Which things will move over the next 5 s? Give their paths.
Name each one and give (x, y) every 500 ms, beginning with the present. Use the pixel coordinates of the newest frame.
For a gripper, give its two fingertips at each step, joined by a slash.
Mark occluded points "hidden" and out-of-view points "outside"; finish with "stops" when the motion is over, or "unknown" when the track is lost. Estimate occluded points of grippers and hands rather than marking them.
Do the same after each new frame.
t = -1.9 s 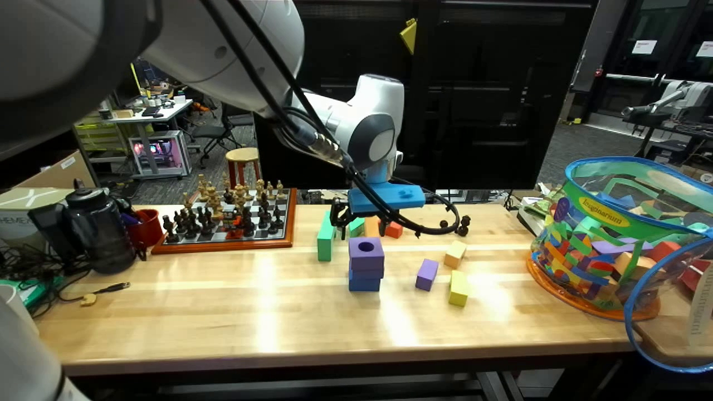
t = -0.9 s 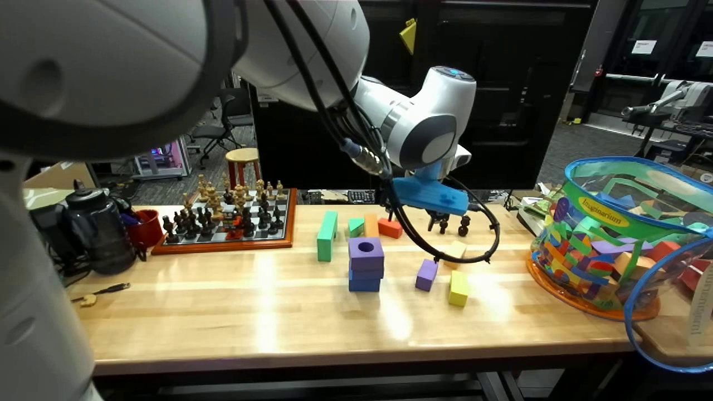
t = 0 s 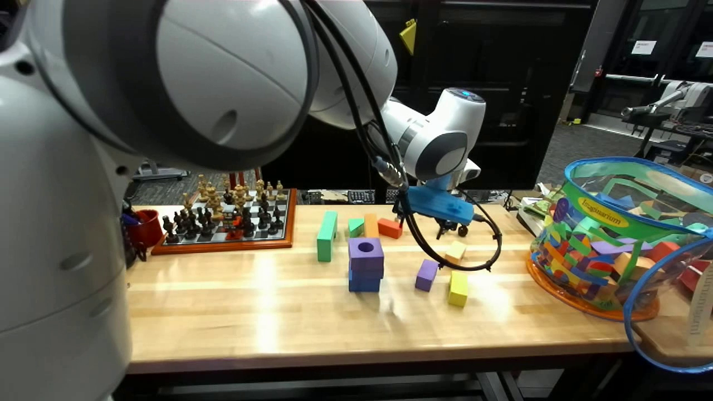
small purple block: (427, 274) (427, 274) (427, 274) (427, 274) (427, 274) (427, 274) (425, 274) (424, 273) (423, 266) (418, 249) (408, 236)
gripper: (436, 236)/(402, 226) (438, 237)/(405, 227) (442, 243)/(409, 232) (444, 257)/(411, 245) (443, 267)/(411, 254) (443, 275)/(409, 263) (438, 280)/(411, 271) (429, 280)/(414, 275) (430, 274)/(415, 269) (425, 252)/(409, 249) (416, 241)/(400, 240)

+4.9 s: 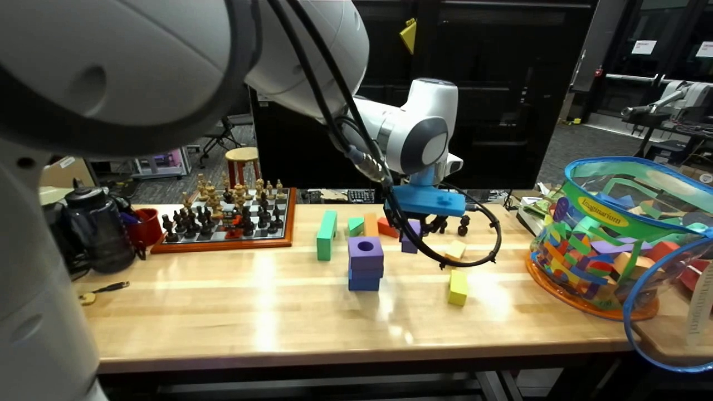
small purple block: (411, 236) (399, 234) (387, 232) (376, 234) (364, 235) (357, 239) (356, 240) (357, 238) (360, 237) (364, 239) (365, 242)
gripper: (419, 243)/(402, 241) (410, 237)/(393, 237) (396, 238)/(378, 238) (377, 241)/(359, 241) (370, 240)/(352, 241) (364, 243)/(347, 244) (363, 246)/(346, 247) (364, 241)/(347, 242) (366, 241)/(350, 242) (371, 243)/(354, 243) (379, 244)/(354, 245)

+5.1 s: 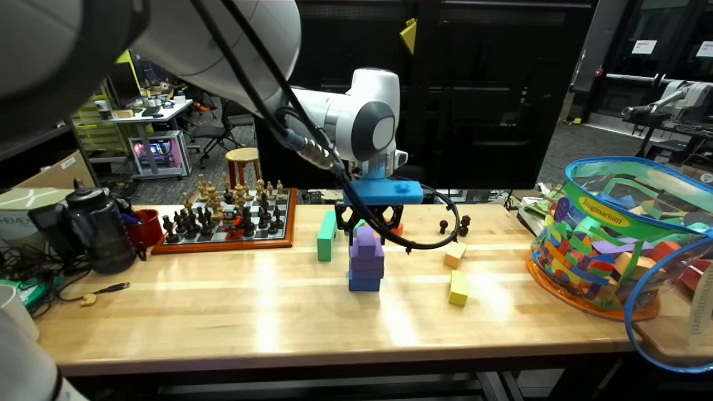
gripper: (381, 243)/(353, 244) (389, 232)/(351, 232) (410, 217)/(372, 212) (435, 223)/(398, 213) (452, 241)/(418, 226) (468, 269)/(433, 251) (480, 296)/(441, 282) (487, 286)/(448, 279) (476, 283)/(438, 277) (479, 289)/(441, 282) (473, 293)/(448, 288)

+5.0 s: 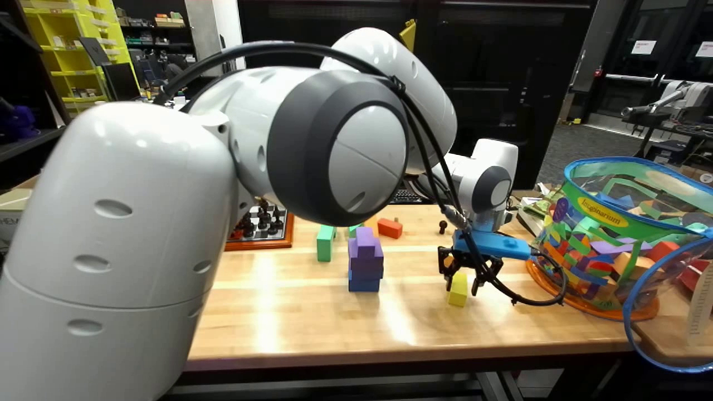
yellow block: (458, 288) (464, 288) (466, 274) (448, 256) (428, 232) (405, 217) (388, 212) (374, 214) (365, 219) (364, 225) (362, 227)
gripper: (473, 293)/(448, 288) (472, 293)/(456, 290) (473, 279)/(457, 276) (456, 261)/(440, 259) (436, 238)/(419, 236) (415, 223)/(398, 223) (398, 217)/(380, 218) (384, 218)/(366, 219) (376, 223)/(359, 224) (374, 228)/(357, 230) (371, 230)/(354, 232)

